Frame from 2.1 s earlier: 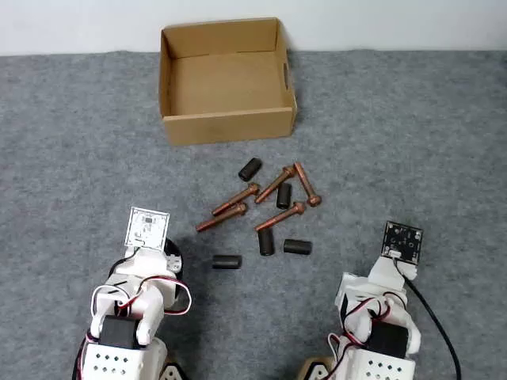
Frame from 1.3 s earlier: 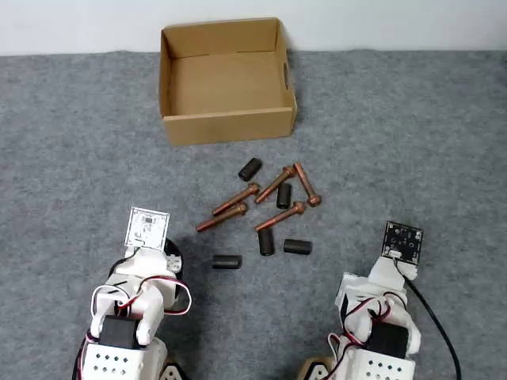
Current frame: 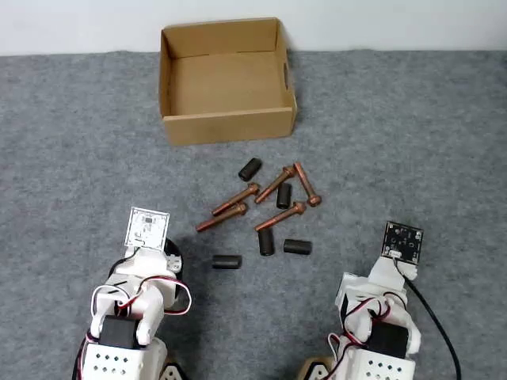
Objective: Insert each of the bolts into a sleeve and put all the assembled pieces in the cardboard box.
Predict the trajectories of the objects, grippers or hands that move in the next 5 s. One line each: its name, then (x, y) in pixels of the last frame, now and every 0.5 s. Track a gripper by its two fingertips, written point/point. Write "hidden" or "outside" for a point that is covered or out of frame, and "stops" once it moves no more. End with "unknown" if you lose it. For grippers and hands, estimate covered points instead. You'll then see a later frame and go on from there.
black sleeve: (297, 247) (297, 247) (297, 247) (297, 247) (297, 247) hidden hidden (310, 250) hidden hidden hidden
left gripper: (164, 250)/(171, 253) (164, 250)/(171, 253) (164, 250)/(171, 253) (164, 250)/(171, 253) (164, 250)/(171, 253) (164, 250)/(171, 253) (164, 250)/(171, 253) (164, 250)/(171, 253) (164, 250)/(171, 253) (173, 251)/(181, 254) (163, 229)/(170, 232)
right gripper: (360, 282)/(368, 284) (353, 278)/(360, 279) (336, 246)/(346, 246) (321, 225)/(331, 213) (301, 254)/(307, 234) (296, 258)/(299, 238) (296, 255)/(299, 239) (301, 255)/(308, 241) (333, 245)/(347, 240) (363, 254)/(379, 256) (371, 266)/(387, 269)

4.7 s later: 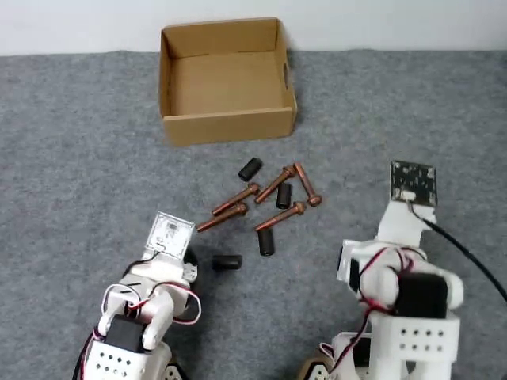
copper bolt: (223, 217) (223, 217) (223, 217) (223, 217) (223, 217) (223, 217) (223, 215) hidden (208, 196) (205, 185) (207, 180)
left gripper: (180, 252)/(187, 255) (151, 215)/(159, 217) (185, 197)/(197, 207) (202, 198)/(215, 214) (218, 199)/(233, 220) (228, 207)/(240, 232) (229, 205)/(239, 227) (227, 198)/(232, 207) (211, 180)/(219, 186) (196, 169)/(209, 170) (188, 165)/(205, 162)
right gripper: (370, 265)/(386, 268) (372, 267)/(387, 269) (372, 267)/(387, 269) (372, 267)/(387, 269) (372, 267)/(387, 269) (372, 267)/(387, 269) (372, 267)/(387, 269) (372, 265)/(387, 268) (368, 258)/(385, 261) (314, 246)/(332, 243) (265, 239)/(283, 231)

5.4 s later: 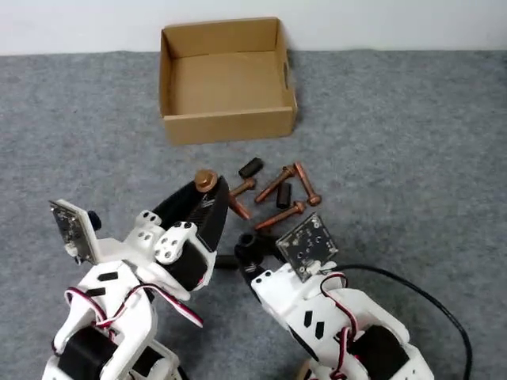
black sleeve: (249, 246) (246, 240) (253, 230) (252, 231) (252, 232) (252, 233) (253, 235) (272, 198) hidden hidden hidden
copper bolt: (222, 195) (222, 202) (228, 207) (236, 216) (244, 226) (250, 232) (253, 234) (273, 196) (268, 111) (251, 72) hidden
left gripper: (201, 181)/(221, 177) (203, 188)/(222, 184) (211, 192)/(231, 191) (220, 200)/(239, 201) (230, 209)/(248, 213) (224, 209)/(246, 216) (209, 203)/(237, 213) (160, 203)/(176, 209) (135, 213)/(142, 215) (138, 218)/(145, 221) (138, 218)/(145, 221)
right gripper: (239, 250)/(258, 241) (235, 244)/(254, 233) (242, 234)/(261, 221) (242, 234)/(261, 222) (242, 235)/(261, 223) (242, 235)/(261, 223) (243, 235)/(263, 223) (261, 196)/(282, 190) (257, 111)/(277, 109) (242, 74)/(260, 70) (241, 88)/(258, 85)

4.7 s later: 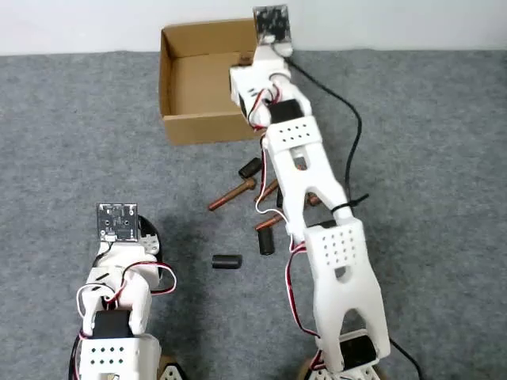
copper bolt: (247, 72) hidden (250, 101) hidden (250, 104) stops
black sleeve: (284, 196) (284, 196) hidden hidden (284, 196) (284, 196) (284, 196) (290, 193) (311, 201) hidden hidden
left gripper: (138, 218)/(145, 221) (138, 218)/(145, 221) (139, 220)/(146, 222) (139, 220)/(146, 222) (139, 220)/(146, 222) (139, 220)/(146, 222) (139, 220)/(146, 222) (140, 220)/(148, 222) (146, 219)/(154, 222) (190, 219)/(200, 225) (247, 212)/(260, 224)
right gripper: (238, 75)/(256, 71) (242, 97)/(259, 93) (240, 108)/(261, 101) (241, 114)/(262, 109) (252, 173)/(276, 169) (266, 195)/(290, 191) (276, 197)/(292, 196) (282, 193)/(298, 191) (302, 198)/(320, 198) (373, 245)/(388, 253) (378, 266)/(393, 275)

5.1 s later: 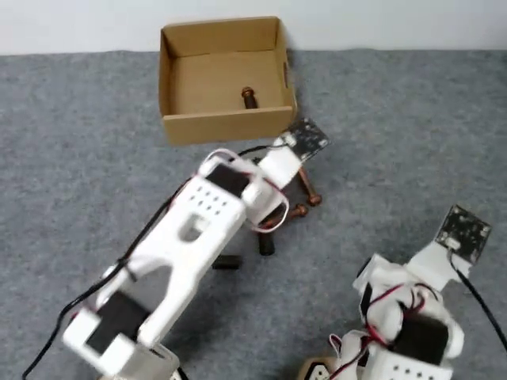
black sleeve: hidden (388, 265) (388, 265) (388, 265) (388, 265) (388, 265) (367, 263) (329, 244) (284, 241) (254, 235) (247, 232)
copper bolt: (283, 218) (283, 218) (285, 222) (285, 222) hidden hidden hidden (238, 218) (231, 192) (217, 193) (224, 199)
left gripper: (257, 210)/(271, 222) (273, 201)/(287, 216) (286, 192)/(299, 207) (294, 195)/(306, 209) (289, 208)/(300, 226) (296, 207)/(304, 220) (307, 192)/(315, 199) (242, 200)/(253, 206) (223, 177)/(240, 181) (201, 181)/(222, 179) (206, 187)/(227, 185)
right gripper: (377, 268)/(392, 278) (376, 263)/(393, 272) (376, 263)/(393, 272) (376, 263)/(393, 272) (376, 263)/(393, 272) (376, 263)/(392, 272) (356, 263)/(375, 268) (318, 246)/(339, 247) (274, 245)/(295, 239) (244, 239)/(264, 228) (237, 236)/(256, 224)

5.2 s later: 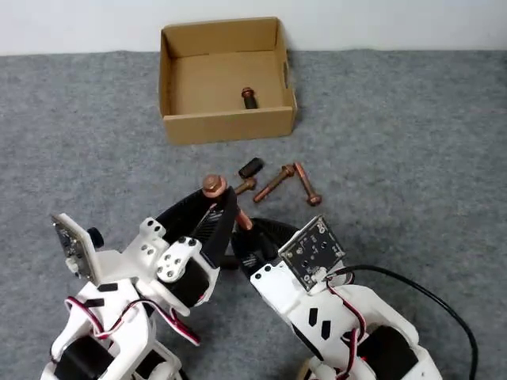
black sleeve: (246, 232) (248, 233) (250, 236) (253, 205) (254, 143) (255, 81) hidden hidden hidden hidden (271, 102)
copper bolt: (227, 202) (242, 223) (252, 234) (255, 202) (256, 141) (256, 79) hidden hidden (271, 102) hidden (271, 102)
left gripper: (210, 189)/(231, 188) (224, 205)/(244, 211) (217, 209)/(245, 223) (197, 210)/(223, 220) (175, 217)/(193, 224) (153, 224)/(163, 227) (147, 226)/(154, 228) stops
right gripper: (236, 236)/(256, 223) (238, 236)/(257, 224) (240, 237)/(260, 223) (242, 204)/(263, 190) (243, 142)/(263, 133) (244, 80)/(264, 75) (251, 76)/(269, 73) (259, 94)/(276, 89) (254, 111)/(277, 104) (241, 135)/(264, 127) (245, 226)/(267, 219)

